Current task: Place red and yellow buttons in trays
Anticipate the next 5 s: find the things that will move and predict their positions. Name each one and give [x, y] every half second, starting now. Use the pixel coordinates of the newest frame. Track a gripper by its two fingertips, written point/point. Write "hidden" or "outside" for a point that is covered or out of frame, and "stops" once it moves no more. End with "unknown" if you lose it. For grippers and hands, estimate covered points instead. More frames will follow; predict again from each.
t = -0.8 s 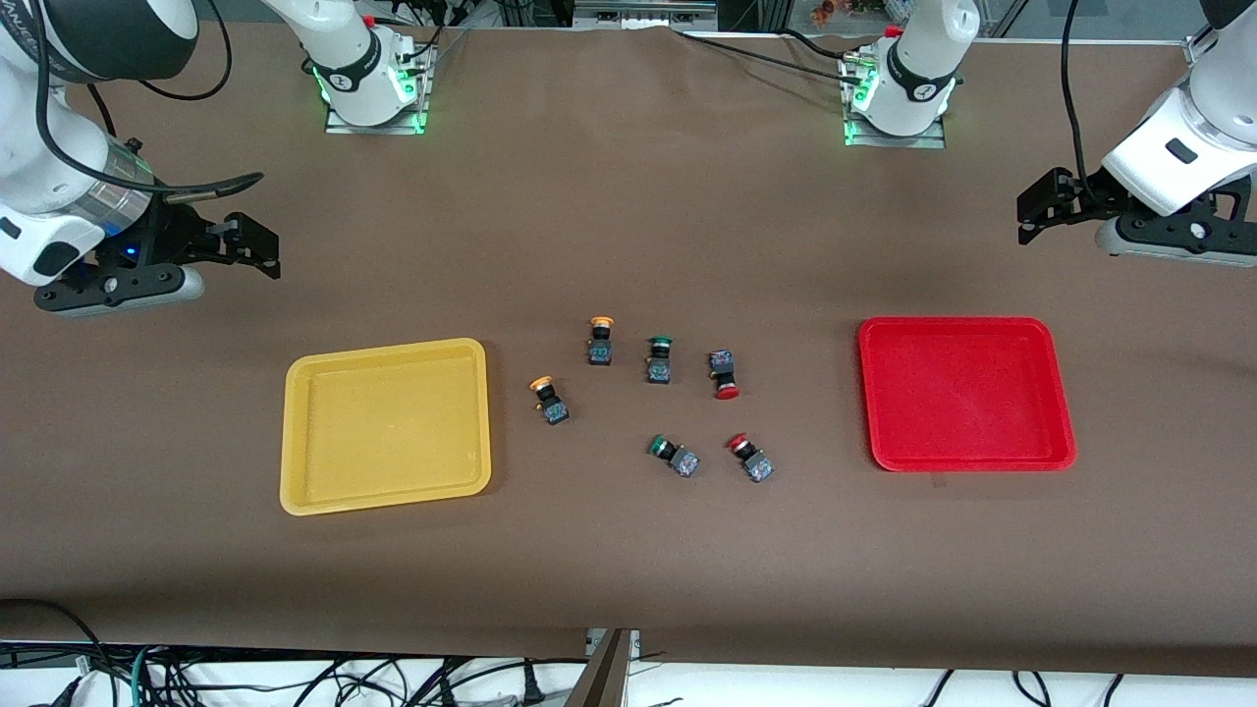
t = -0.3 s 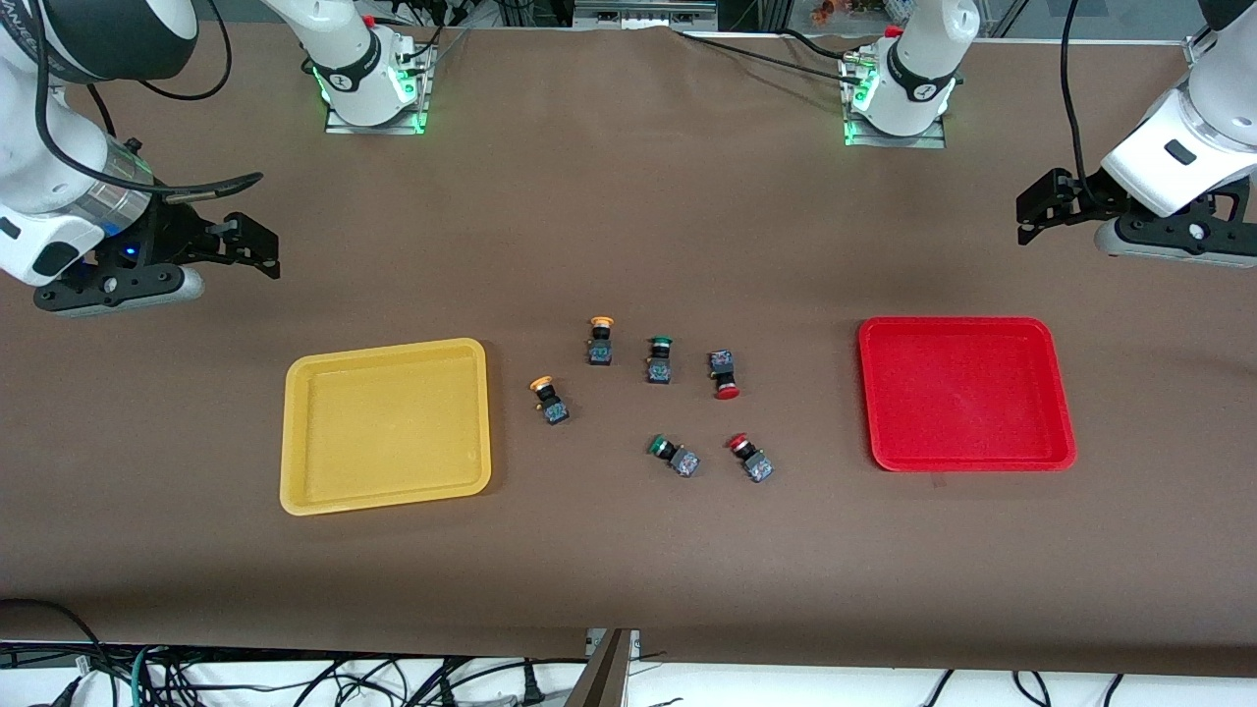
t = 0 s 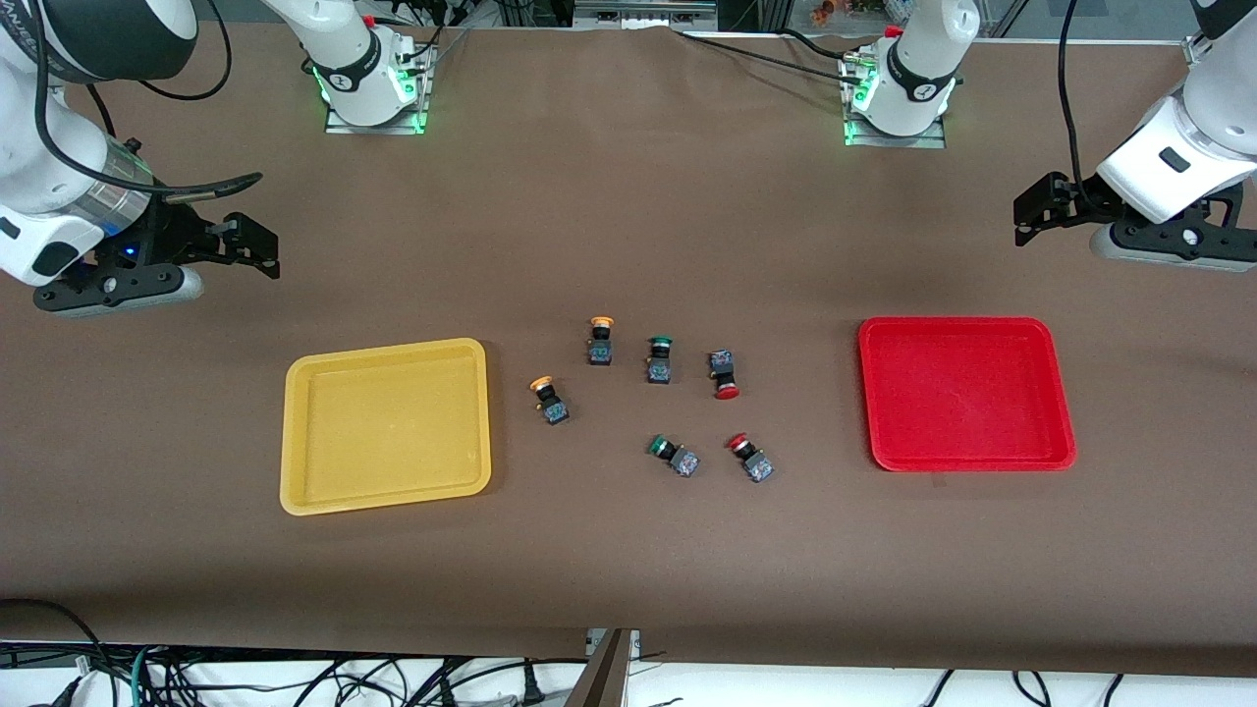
red push button: [750, 458] [750, 458] [750, 458] [750, 458] [750, 458] hidden hidden hidden hidden hidden [939, 430]
robot's left gripper: [1020, 239]/[1103, 247] [968, 262]/[1042, 274] [870, 389]/[933, 396] [768, 455]/[820, 436] [747, 478]/[791, 449] [733, 477]/[776, 449] [744, 474]/[764, 461] [842, 453]/[867, 446] [941, 434]/[967, 435] [923, 433]/[963, 437] [842, 399]/[899, 404]
robot's right gripper: [200, 286]/[274, 274] [199, 286]/[274, 274] [199, 286]/[274, 274] [199, 286]/[273, 274] [202, 287]/[276, 276] [223, 291]/[295, 278] [364, 323]/[427, 307] [525, 349]/[578, 346] [569, 335]/[618, 336] [587, 335]/[623, 336] [565, 346]/[583, 346]

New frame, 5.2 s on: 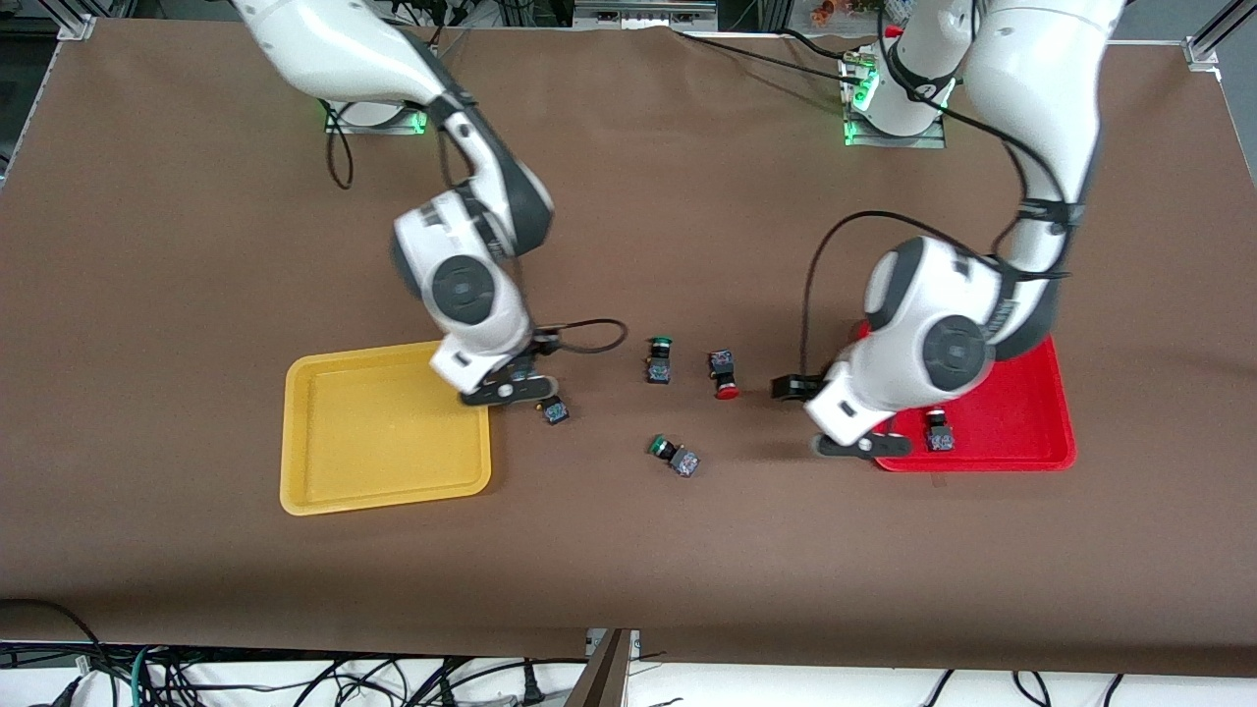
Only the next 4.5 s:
red push button: [723, 373] [723, 373] hidden hidden hidden hidden hidden [990, 412] stops
yellow push button: [550, 401] [550, 401] [550, 401] [550, 401] hidden hidden hidden hidden hidden [438, 412]
robot's left gripper: [779, 395]/[835, 396] [708, 373]/[758, 372] [707, 366]/[743, 365] [732, 381]/[754, 380] [932, 374]/[958, 382] [988, 399]/[1009, 412] [991, 396]/[1011, 409] [990, 391]/[1040, 427] [968, 301]/[1044, 325] [1032, 313]/[1111, 317]
robot's right gripper: [509, 358]/[529, 356] [402, 410]/[420, 404] [368, 433]/[403, 418] [466, 399]/[510, 388] [522, 396]/[570, 383] [525, 403]/[566, 391] [519, 404]/[537, 399] [427, 418]/[446, 410] [415, 404]/[451, 391] [384, 391]/[441, 378]

